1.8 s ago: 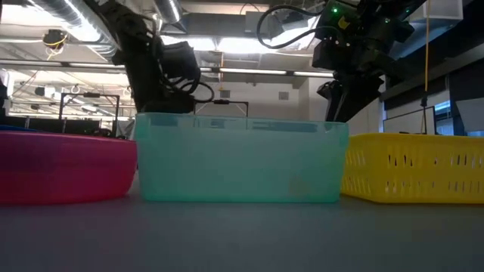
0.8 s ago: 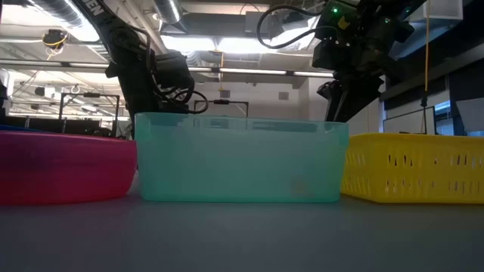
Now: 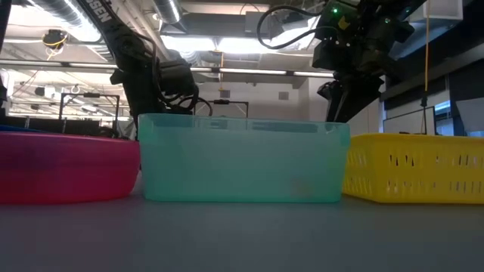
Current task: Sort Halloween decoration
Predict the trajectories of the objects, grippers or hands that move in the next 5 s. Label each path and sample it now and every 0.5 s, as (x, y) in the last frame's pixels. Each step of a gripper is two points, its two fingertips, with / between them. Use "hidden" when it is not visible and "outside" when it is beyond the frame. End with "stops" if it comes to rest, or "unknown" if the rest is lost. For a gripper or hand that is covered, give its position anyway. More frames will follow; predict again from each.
robot's left gripper: (160, 182)/(164, 184) (162, 182)/(163, 183) (173, 175)/(173, 175) (181, 152)/(181, 152) (164, 106)/(164, 106) (112, 90)/(112, 90) (98, 110)/(95, 102) (119, 112)/(117, 101) (121, 111)/(119, 100) (122, 110)/(121, 98) (124, 109)/(123, 97)
robot's right gripper: (335, 125)/(327, 127) (335, 125)/(327, 127) (335, 125)/(327, 127) (335, 125)/(327, 127) (335, 125)/(327, 127) (334, 125)/(326, 127) (334, 124)/(326, 127) (302, 106)/(297, 108) (284, 114)/(281, 115) (281, 154)/(279, 151) (284, 167)/(282, 166)

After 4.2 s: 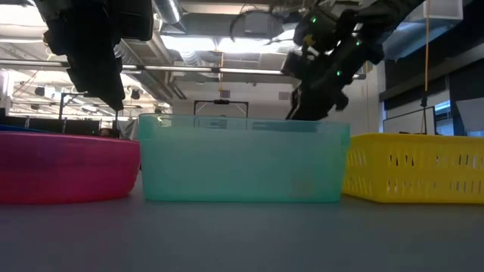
robot's left gripper: (121, 111)/(119, 100) (124, 108)/(122, 97) (125, 109)/(123, 97) (125, 109)/(123, 97) (130, 108)/(129, 98) stops
robot's right gripper: (284, 135)/(281, 133) (283, 163)/(281, 160) (284, 169)/(282, 167) (282, 182)/(280, 180) (284, 177)/(282, 175) (300, 169)/(298, 168) (303, 170)/(300, 169) (302, 169)/(300, 169) (303, 170)/(302, 169) (303, 169)/(301, 169) (302, 183)/(301, 182)

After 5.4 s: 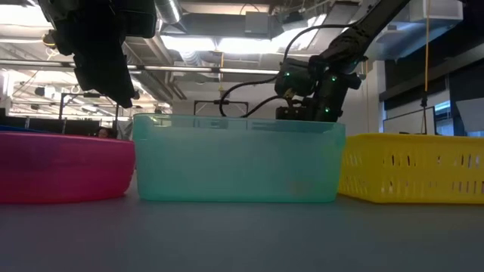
robot's left gripper: (130, 108)/(130, 98) (130, 108)/(130, 98) (130, 108)/(130, 98) (130, 108)/(130, 98) (132, 108)/(132, 98) (129, 108)/(128, 98) (128, 108)/(127, 98) (130, 108)/(129, 98) (130, 108)/(130, 98) (130, 108)/(130, 98) (151, 105)/(154, 97)
robot's right gripper: (301, 183)/(298, 181) (298, 183)/(294, 181) (298, 182)/(295, 181) (298, 180)/(295, 179) (264, 125)/(261, 129) (274, 99)/(264, 105) (278, 108)/(258, 113) (318, 95)/(294, 99) (327, 131)/(314, 131) (305, 139)/(295, 137) (306, 156)/(296, 155)

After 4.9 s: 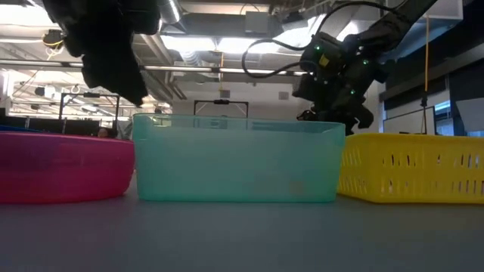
robot's left gripper: (143, 106)/(145, 97) (180, 103)/(186, 96) (186, 101)/(192, 94) (187, 100)/(193, 93) (187, 100)/(193, 93) (187, 100)/(193, 93) (187, 100)/(193, 92) (187, 100)/(193, 92) (188, 99)/(194, 92) (193, 105)/(198, 100) (193, 111)/(201, 104)
robot's right gripper: (306, 156)/(296, 155) (305, 165)/(295, 163) (306, 182)/(296, 179) (303, 183)/(298, 182) (302, 184)/(300, 183) (302, 183)/(301, 183) (289, 165)/(288, 165) (324, 128)/(322, 130) (372, 125)/(367, 127) (375, 123)/(363, 129) (386, 128)/(362, 136)

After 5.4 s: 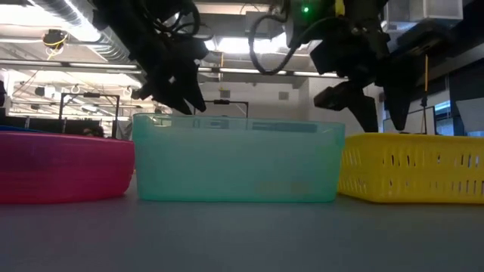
robot's left gripper: (193, 116)/(204, 111) (161, 137)/(172, 135) (105, 147)/(114, 146) (98, 159)/(111, 159) (94, 174)/(106, 175) (96, 177)/(107, 178) (96, 178)/(105, 179) (95, 178)/(104, 179) stops
robot's right gripper: (397, 129)/(374, 138) (366, 109)/(350, 117) (335, 107)/(322, 113) stops

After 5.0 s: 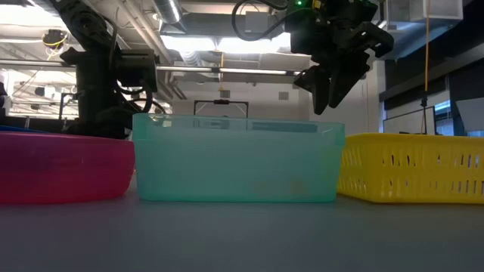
robot's left gripper: (95, 179)/(101, 179) (97, 179)/(101, 179) (106, 174)/(108, 174) (180, 127)/(183, 125) (233, 62)/(235, 59) (248, 35)/(249, 31) (260, 10)/(262, 5) (264, 11)/(265, 6) (265, 7)/(266, 1) stops
robot's right gripper: (331, 106)/(319, 113) (331, 106)/(318, 113) (331, 106)/(319, 113) (325, 105)/(314, 109) (290, 65)/(282, 70) (301, 34)/(298, 39) (281, 10)/(277, 15) (268, 3)/(262, 7) (266, 26)/(261, 28) (268, 12)/(262, 14) (268, 7)/(262, 10)

